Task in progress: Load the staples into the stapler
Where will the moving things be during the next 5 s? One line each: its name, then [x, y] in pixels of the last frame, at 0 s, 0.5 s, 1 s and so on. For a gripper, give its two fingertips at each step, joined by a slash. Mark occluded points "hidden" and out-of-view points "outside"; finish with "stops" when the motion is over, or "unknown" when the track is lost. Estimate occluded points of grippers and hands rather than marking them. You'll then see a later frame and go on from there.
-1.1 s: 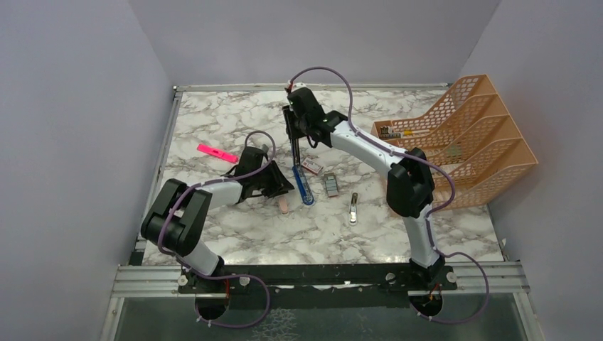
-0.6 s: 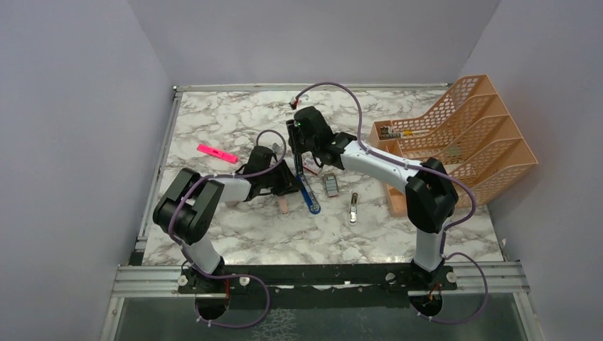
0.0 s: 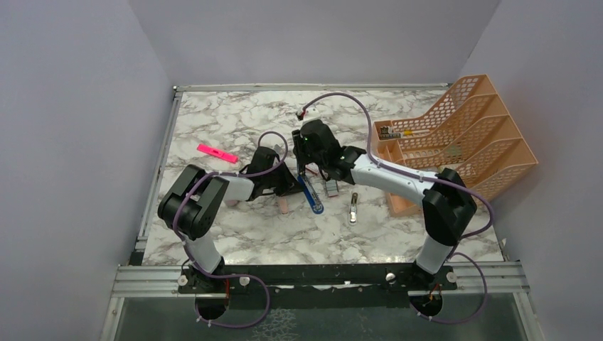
robot's left gripper: [303, 189]/[303, 188] [304, 188]/[304, 188] [303, 184]/[303, 184] [299, 187]/[302, 185] [284, 184]/[288, 181] [278, 176]/[289, 171] [304, 190]/[316, 188] [326, 211]/[335, 211] [345, 219]/[349, 219] [351, 219]/[351, 219] [352, 219]/[352, 219]
robot's right gripper: [294, 151]/[301, 149] [302, 166]/[309, 163] [310, 187]/[317, 184] [308, 197]/[315, 195] [300, 193]/[307, 191] [295, 176]/[314, 173] [343, 173]/[363, 174] [348, 189]/[362, 190] [351, 195]/[358, 195] [353, 197]/[359, 197] [355, 204]/[361, 204]

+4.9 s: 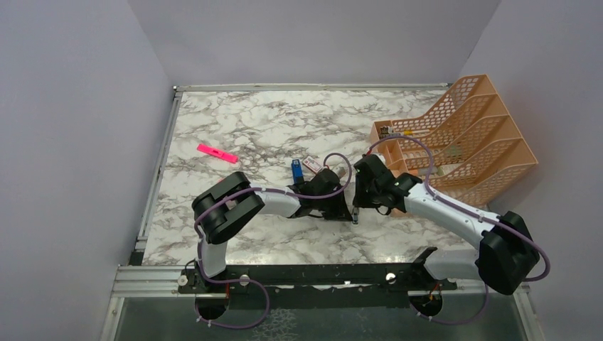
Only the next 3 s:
robot's left gripper: [352, 219]/[352, 219] [351, 219]/[351, 219] [352, 218]/[352, 218] [345, 216]/[347, 216] [340, 206]/[342, 205] [305, 178]/[322, 178] [238, 148]/[271, 146]
robot's right gripper: [355, 203]/[361, 203] [353, 210]/[359, 210] [354, 224]/[360, 223] [351, 219]/[363, 220] [355, 221]/[361, 221] [354, 193]/[379, 197] [391, 162]/[422, 170]

